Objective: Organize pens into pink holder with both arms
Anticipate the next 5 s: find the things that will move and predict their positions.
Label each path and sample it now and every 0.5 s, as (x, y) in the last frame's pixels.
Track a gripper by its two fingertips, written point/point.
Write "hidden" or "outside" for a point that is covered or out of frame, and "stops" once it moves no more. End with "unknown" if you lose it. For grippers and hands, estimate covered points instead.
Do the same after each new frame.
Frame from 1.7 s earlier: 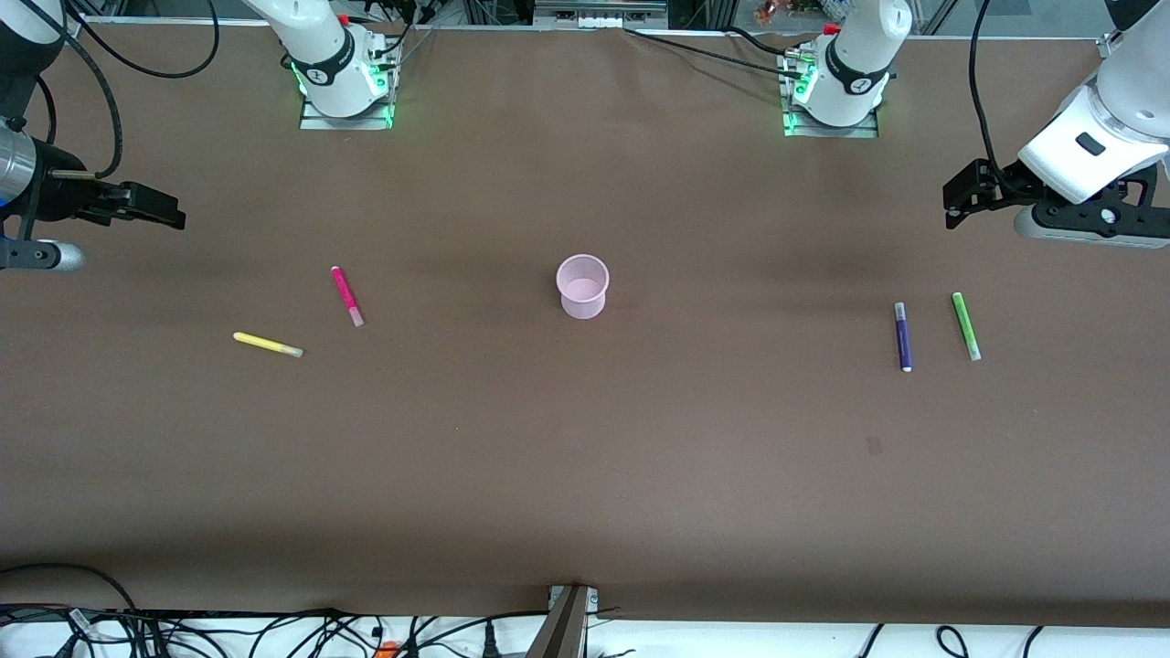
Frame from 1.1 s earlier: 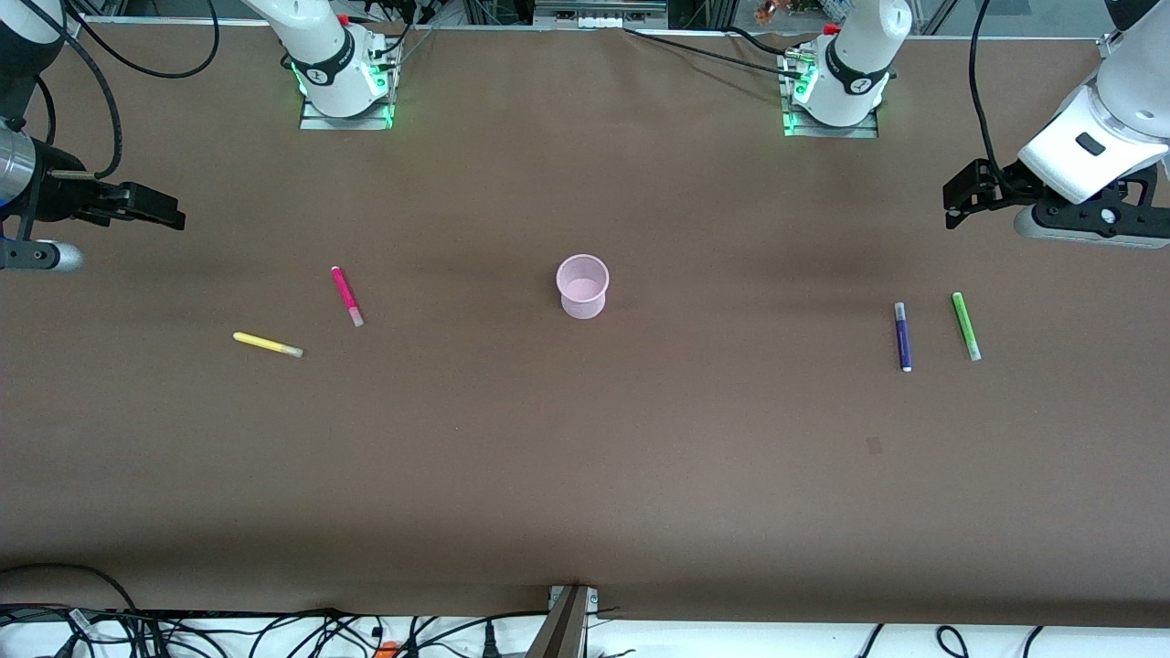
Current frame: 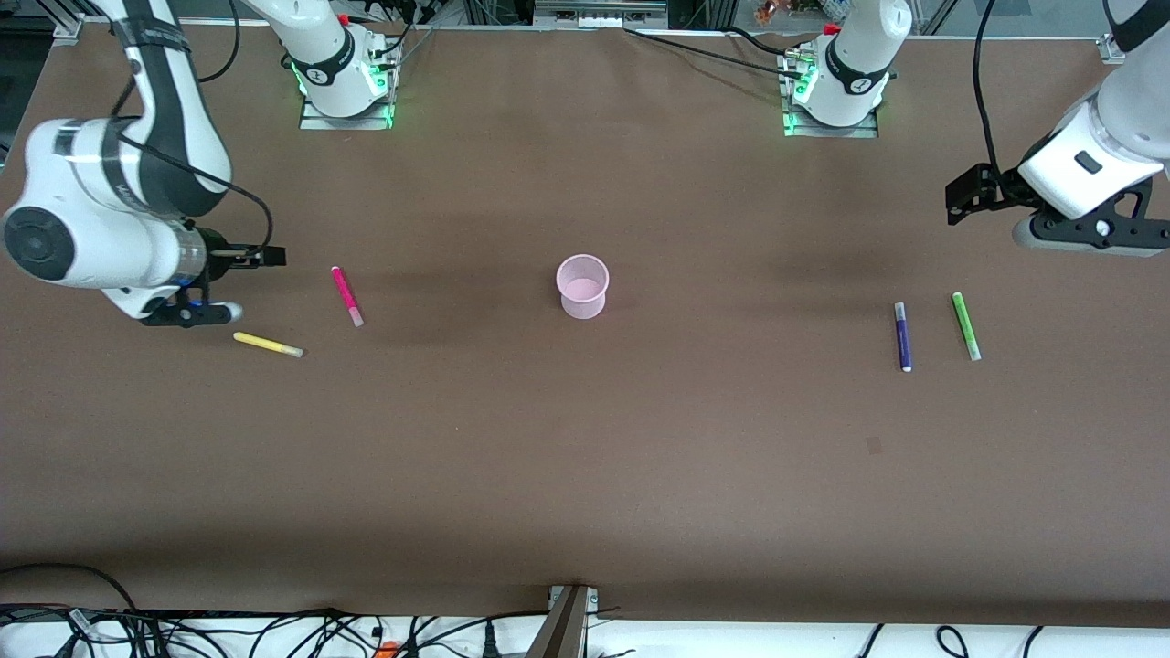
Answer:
pink pen: (347, 296) (347, 296) (347, 296) (347, 296) (347, 296) (350, 298) (354, 299) (359, 296) (405, 273) (493, 257) (533, 261)
dark blue pen: (903, 336) (903, 336) (903, 336) (903, 336) (903, 336) (905, 336) (906, 336) (917, 336) (924, 332) (937, 334) (914, 329)
robot's left gripper: (952, 218)/(1026, 224) (948, 272)/(1014, 275) (911, 340)/(964, 341) (892, 348)/(941, 350) (882, 356)/(928, 362) (884, 355)/(928, 362) (893, 357)/(914, 361) (905, 358)/(914, 361) (908, 353)/(917, 356) (921, 355)/(930, 359) (900, 349)/(908, 354)
robot's right gripper: (231, 261)/(282, 259) (269, 273)/(313, 255) (283, 271)/(323, 246) (296, 273)/(335, 249) (311, 275)/(344, 254) (326, 278)/(347, 264) (335, 278)/(342, 273) (333, 274)/(341, 268) (349, 244)/(357, 237) (455, 238)/(462, 231) (505, 242)/(510, 235)

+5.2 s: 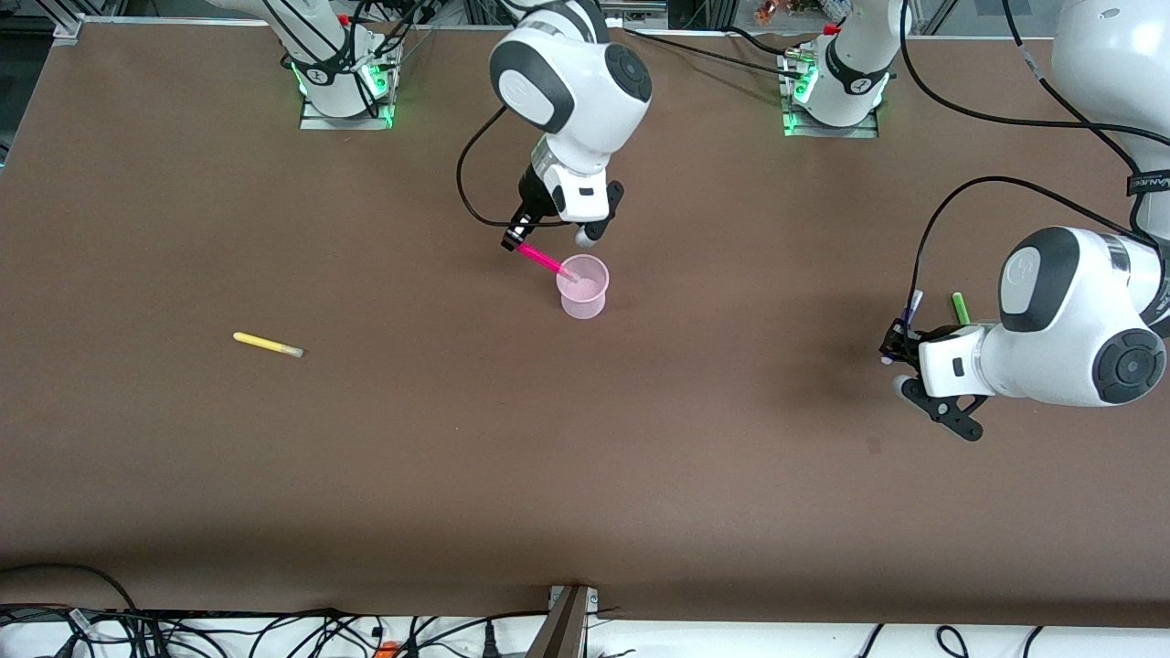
pink pen: (548, 263) (561, 265) (564, 267) (571, 275) stops
dark blue pen: (903, 327) (867, 327) (827, 327) (808, 332) (788, 336) (724, 318) (630, 290) (580, 273) (579, 279) stops
robot's left gripper: (882, 346)/(890, 352) (848, 341)/(853, 350) (808, 335)/(811, 345) (783, 331)/(783, 342) (762, 325)/(760, 337) (698, 299)/(696, 311) (606, 284)/(604, 295) (550, 259)/(547, 270) (557, 271)/(555, 282) (556, 266)/(555, 276) (559, 261)/(558, 287)
robot's right gripper: (508, 248)/(512, 242) (524, 253)/(526, 247) (527, 257)/(528, 251) (528, 268)/(534, 247) (475, 276)/(499, 244) (302, 297)/(362, 261) (158, 291)/(228, 274) (130, 263)/(194, 258) (72, 242)/(140, 242) stops

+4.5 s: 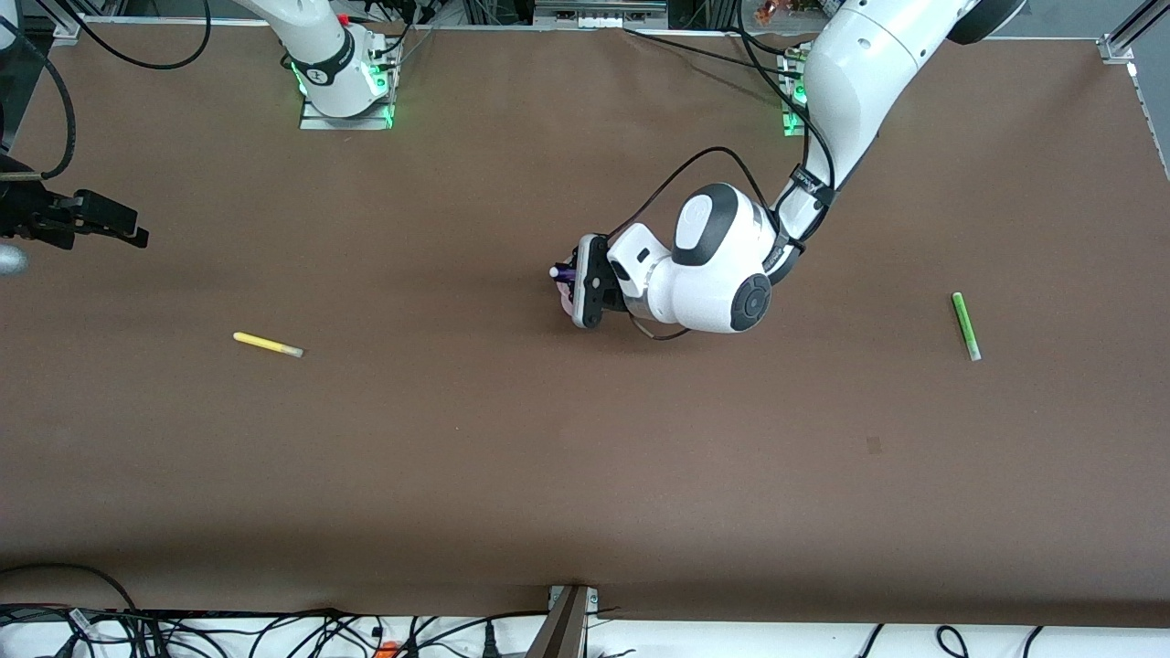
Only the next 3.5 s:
robot's left gripper: (556, 266)/(555, 277) (560, 260)/(558, 289) (568, 245)/(572, 299) (613, 240)/(638, 288) (760, 251)/(806, 293) (909, 256)/(977, 286) (953, 239)/(1026, 244) (957, 248)/(1030, 250)

